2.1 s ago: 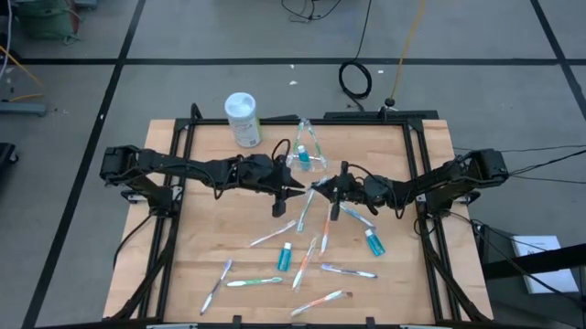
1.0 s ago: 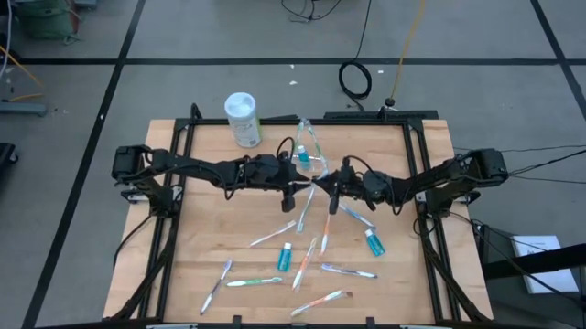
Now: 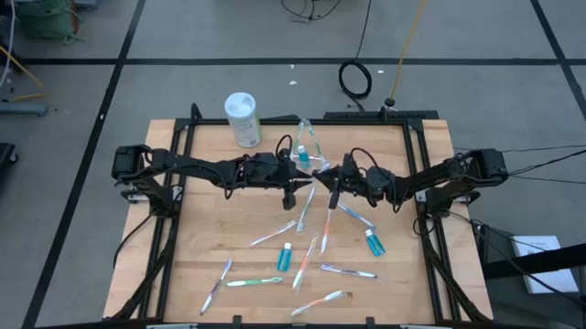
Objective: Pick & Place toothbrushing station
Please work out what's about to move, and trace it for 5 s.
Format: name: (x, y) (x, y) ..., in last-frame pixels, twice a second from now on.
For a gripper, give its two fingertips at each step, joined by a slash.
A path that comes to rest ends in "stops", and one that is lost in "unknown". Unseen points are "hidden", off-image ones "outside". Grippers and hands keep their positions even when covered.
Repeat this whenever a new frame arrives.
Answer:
light blue wrapped toothbrush: (317, 174) (317, 173) (317, 170) (317, 168) (312, 157) (300, 132) (297, 135) (295, 139) (299, 147) stops
robot's left gripper: (310, 177)/(311, 182) (310, 173)/(311, 178) (311, 169)/(313, 180) (312, 166)/(314, 175) (313, 170)/(313, 171) (299, 133)/(300, 133) (292, 133)/(293, 133) (293, 140)/(294, 141) (284, 140)/(290, 144) (273, 138)/(280, 145) (273, 142)/(279, 148)
robot's right gripper: (313, 172)/(313, 171) (312, 172)/(313, 171) (313, 169)/(314, 168) (314, 167)/(314, 166) (312, 171)/(314, 166) (316, 180)/(320, 172) (316, 185)/(320, 177) (316, 185)/(319, 177) (316, 185)/(319, 177) (318, 197)/(320, 190) (330, 201)/(333, 195)

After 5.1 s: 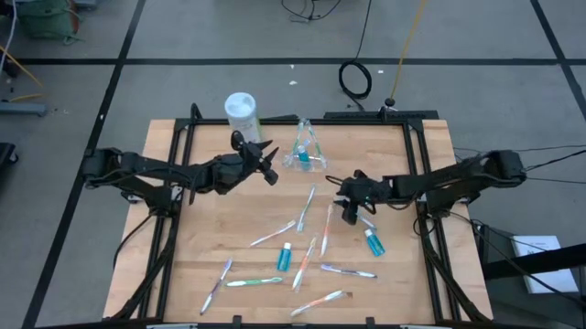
blue wrapped toothbrush: (353, 214) (353, 214) (352, 212) (337, 177) (324, 149) (323, 150) (328, 144) stops
pale pink wrapped toothbrush: (274, 234) (274, 234) (274, 234) (274, 234) (274, 234) (274, 234) (274, 234) (274, 234) (273, 236) (272, 237) (274, 210)
robot's left gripper: (273, 141)/(279, 148) (277, 144)/(283, 150) (278, 144)/(283, 151) (278, 135)/(284, 142) (278, 134)/(284, 142) (278, 137)/(284, 145) (280, 147)/(285, 154) (289, 196)/(291, 203) (285, 219)/(287, 227) (281, 230)/(282, 235) (287, 201)/(288, 201)
robot's right gripper: (333, 201)/(335, 194) (344, 209)/(345, 201) (342, 208)/(345, 202) (338, 167)/(338, 167) (322, 141)/(322, 141) (324, 143)/(324, 143) (326, 153)/(330, 148) (335, 153)/(339, 145) (340, 150)/(345, 142) stops

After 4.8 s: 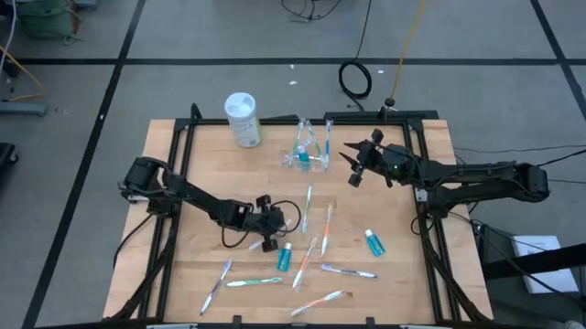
pale pink wrapped toothbrush: (271, 235) (279, 174) (284, 134) (285, 138) (285, 148) (285, 152) (286, 155) stops
robot's left gripper: (283, 223)/(283, 223) (287, 155)/(287, 155) (285, 123)/(286, 123) (285, 128)/(285, 128) (281, 143)/(282, 144) (281, 142)/(285, 147) (274, 129)/(281, 136) stops
robot's right gripper: (340, 151)/(344, 144) (340, 151)/(344, 144) (340, 152)/(344, 144) (340, 152)/(344, 144) (338, 156)/(342, 148) (327, 178)/(328, 168) (321, 201)/(321, 191) (327, 219)/(330, 212) (323, 217)/(328, 211) (316, 216)/(319, 210) (311, 217)/(315, 211)

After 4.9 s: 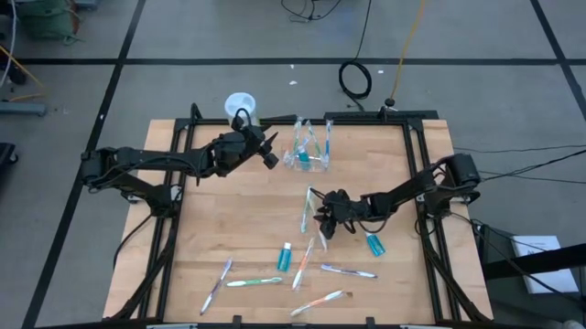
orange wrapped toothbrush: (318, 225) (315, 212) (314, 194) (325, 145) (324, 148) stops
robot's left gripper: (271, 126)/(278, 132) (271, 126)/(278, 133) (271, 126)/(278, 133) (271, 126)/(278, 133) (271, 126)/(278, 133) (271, 126)/(277, 133) (271, 127)/(277, 134) (278, 144)/(282, 151) (290, 202)/(288, 211) (301, 217)/(298, 225) (300, 210)/(295, 217)
robot's right gripper: (312, 217)/(316, 211) (313, 211)/(313, 211) (315, 188)/(315, 188) (328, 139)/(328, 139) (323, 134)/(323, 134) (325, 148)/(325, 148) (324, 147)/(329, 143) (333, 155)/(338, 147) (337, 156)/(342, 149) (337, 158)/(342, 151) (335, 165)/(338, 157)

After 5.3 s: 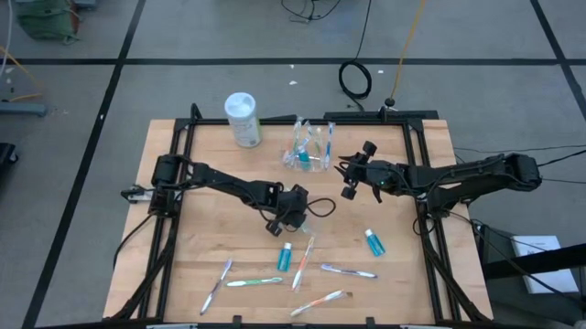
mint green wrapped toothbrush: (299, 211) (305, 183) (297, 143) (294, 141) (294, 145) stops
robot's left gripper: (298, 212)/(295, 216) (302, 192)/(302, 192) (298, 138)/(298, 138) (296, 141)/(296, 141) (289, 147)/(290, 147) (289, 148)/(292, 152) (283, 151)/(291, 159) (284, 186)/(289, 196) (282, 220)/(287, 229) (288, 245)/(294, 253) (287, 239)/(293, 248)

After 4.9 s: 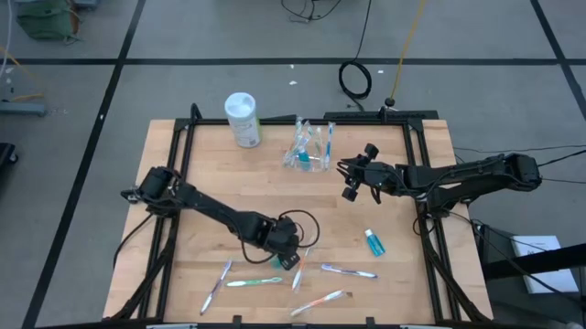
small teal mouthwash bottle: (280, 256) (278, 255) (277, 255) (277, 243) (285, 210) hidden hidden hidden hidden hidden hidden
robot's left gripper: (284, 242)/(290, 250) (283, 238)/(289, 247) (281, 243)/(286, 251) (286, 235)/(289, 240) (296, 202)/(298, 206) (315, 148)/(319, 151) (310, 142)/(314, 144) (312, 146)/(321, 151) (312, 143)/(320, 149) (323, 145)/(326, 148) (315, 138)/(322, 145)
robot's right gripper: (337, 167)/(341, 160) (339, 171)/(343, 164) (338, 173)/(342, 166) (335, 192)/(336, 183) stops

